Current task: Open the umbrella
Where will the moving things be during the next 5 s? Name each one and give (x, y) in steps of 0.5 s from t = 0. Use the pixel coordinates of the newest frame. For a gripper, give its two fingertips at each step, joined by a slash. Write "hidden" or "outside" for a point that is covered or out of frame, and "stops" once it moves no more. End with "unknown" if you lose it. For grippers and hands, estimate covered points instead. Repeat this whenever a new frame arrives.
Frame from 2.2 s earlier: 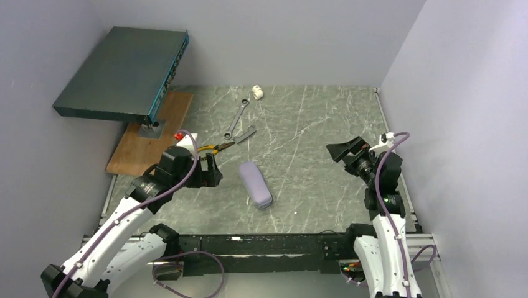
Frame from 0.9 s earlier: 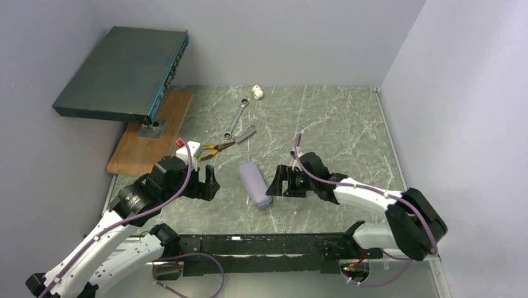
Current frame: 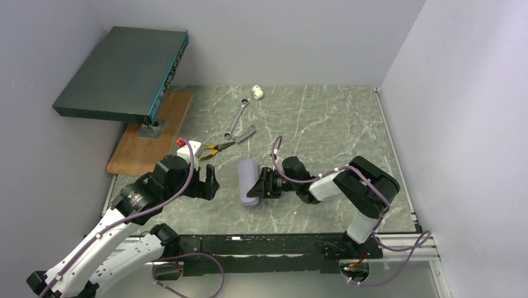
lavender zippered case: (249, 183) (256, 183) (264, 178) (272, 172) (278, 172) (279, 175) (278, 177) (278, 175) (278, 175) (279, 174) (279, 178)
robot's left gripper: (195, 179)/(219, 184) (200, 181)/(222, 187) (222, 190)/(240, 199) (247, 203)/(259, 221) (260, 202)/(272, 221) (267, 203)/(275, 220) (267, 197)/(275, 211) (271, 199)/(275, 208) (269, 193)/(277, 207) (273, 198)/(275, 201) (273, 200)/(273, 200)
robot's right gripper: (248, 195)/(255, 196) (256, 197)/(264, 198) (263, 187)/(271, 187) (272, 187)/(282, 187) (279, 186)/(287, 185) (278, 189)/(286, 189) (279, 191)/(287, 191) (279, 190)/(286, 189) (280, 190)/(287, 189) (280, 189)/(287, 189) (280, 194)/(287, 193)

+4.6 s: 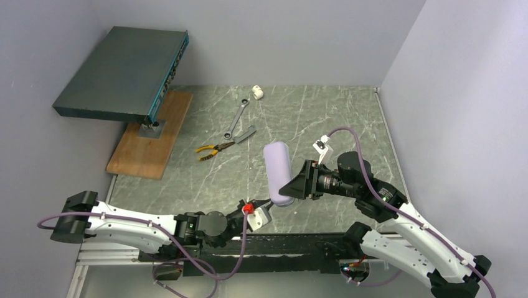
lavender zippered case: (279, 174) (280, 179) (276, 190) (276, 201) (275, 212) (278, 211) (283, 199) (286, 201) stops
robot's left gripper: (274, 199)/(275, 201) (271, 196)/(271, 196) (258, 175)/(258, 175) (250, 169)/(250, 169) (231, 150)/(231, 150) (225, 164)/(237, 171) (219, 182)/(231, 186) (211, 183)/(223, 188) (211, 185)/(223, 190) (219, 190)/(231, 195) (228, 193)/(239, 197)
robot's right gripper: (280, 190)/(287, 189) (280, 195)/(287, 195) (282, 205)/(287, 203) (280, 211)/(286, 207) (285, 238)/(293, 233) (270, 220)/(279, 217) (275, 203)/(295, 199) (267, 212)/(277, 207) (279, 212)/(296, 207) (272, 195)/(294, 185) (275, 201)/(295, 192)

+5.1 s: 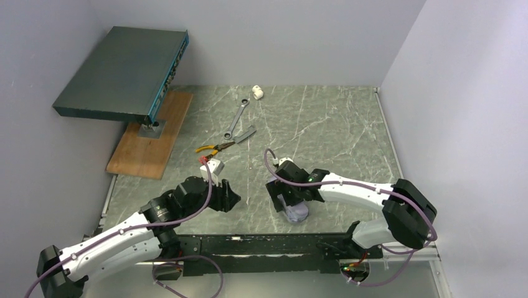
lavender zippered case: (288, 200) (286, 202) (279, 205) (274, 224) (276, 238) (278, 234) (280, 235) (279, 236) (278, 237) (281, 235) (280, 233)
robot's left gripper: (229, 193)/(240, 197) (234, 192)/(244, 197) (236, 186)/(246, 194) (229, 182)/(236, 196) (237, 213)/(236, 231) (246, 218)/(245, 233) (248, 223)/(248, 227) (246, 223)/(246, 223) (247, 209)/(247, 209) (242, 204)/(243, 226) (249, 211)/(248, 230)
robot's right gripper: (276, 206)/(296, 197) (280, 207)/(291, 203) (273, 210)/(284, 202) (271, 242)/(277, 227) (277, 248)/(282, 232) (277, 247)/(283, 231) (279, 247)/(285, 231) (278, 247)/(283, 230) (277, 249)/(282, 233) (281, 247)/(287, 231) (279, 245)/(285, 229)

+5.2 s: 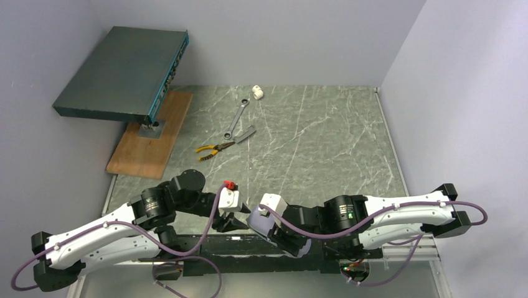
lavender zippered case: (279, 232) (281, 231) (282, 230) (282, 231) (280, 236) (273, 244) (262, 233) (267, 201) (262, 195) stops
robot's left gripper: (251, 214)/(250, 227) (251, 218)/(251, 223) (252, 213)/(251, 228) (251, 218)/(251, 219) (252, 218)/(252, 218) (261, 209)/(261, 209) (240, 175)/(255, 195) (199, 174)/(222, 183) (193, 179)/(216, 188) stops
robot's right gripper: (279, 244)/(285, 228) (281, 242)/(287, 226) (281, 241)/(287, 225) (281, 242)/(288, 226) (282, 243)/(289, 227) (271, 258)/(276, 240) (260, 249)/(267, 232) (261, 207)/(273, 199) (252, 199)/(272, 187) (239, 201)/(252, 192) (246, 196)/(259, 188)

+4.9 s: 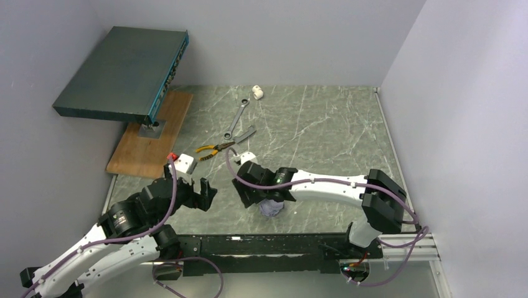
lavender zippered case: (265, 195) (271, 191) (270, 189) (264, 173) (258, 164) (257, 161) (257, 161) (257, 161) (255, 161) (252, 155) (250, 152)
folded lavender umbrella: (262, 196) (266, 193) (262, 191) (256, 176) (263, 143) (249, 195) (251, 198) (252, 198) (253, 195) (259, 196) (262, 197)
robot's left gripper: (194, 180)/(217, 189) (195, 180)/(218, 189) (195, 180)/(218, 189) (195, 180)/(218, 189) (191, 179)/(215, 188) (189, 178)/(212, 186) (189, 178)/(213, 187) (209, 180)/(222, 184) (229, 177)/(237, 180) (245, 207)/(255, 212) (235, 196)/(257, 204)
robot's right gripper: (243, 199)/(256, 191) (253, 189)/(268, 181) (260, 197)/(272, 191) (250, 171)/(257, 169) (253, 121)/(261, 119) (250, 200)/(256, 195) (251, 202)/(265, 188) (251, 211)/(251, 211) (261, 209)/(261, 209) (279, 175)/(279, 175) (275, 177)/(291, 177)

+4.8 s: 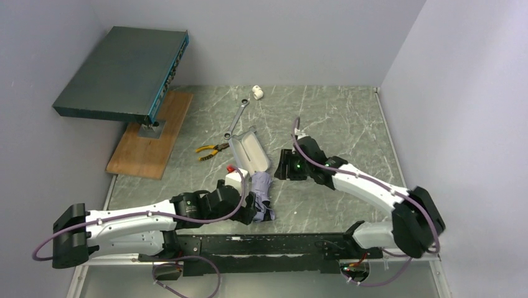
folded lavender umbrella: (262, 197) (262, 197) (262, 197) (262, 197) (262, 197) (262, 198) (262, 198) (269, 201) (273, 198) (271, 197) (268, 197)
robot's left gripper: (236, 202)/(256, 211) (237, 195)/(258, 202) (244, 198)/(263, 204) (246, 199)/(265, 205) (232, 204)/(251, 207) (234, 211)/(253, 216) (231, 209)/(253, 213) (232, 205)/(251, 209) (260, 201)/(272, 212) (277, 194)/(286, 206) (281, 198)/(284, 213)
robot's right gripper: (276, 174)/(287, 174) (276, 177)/(293, 177) (279, 182)/(296, 183) (278, 183)/(295, 186) (265, 185)/(281, 189) (258, 182)/(270, 185) (263, 184)/(263, 184) (272, 190)/(273, 190) (275, 180)/(275, 180) (271, 179)/(271, 179) (269, 178)/(269, 178)

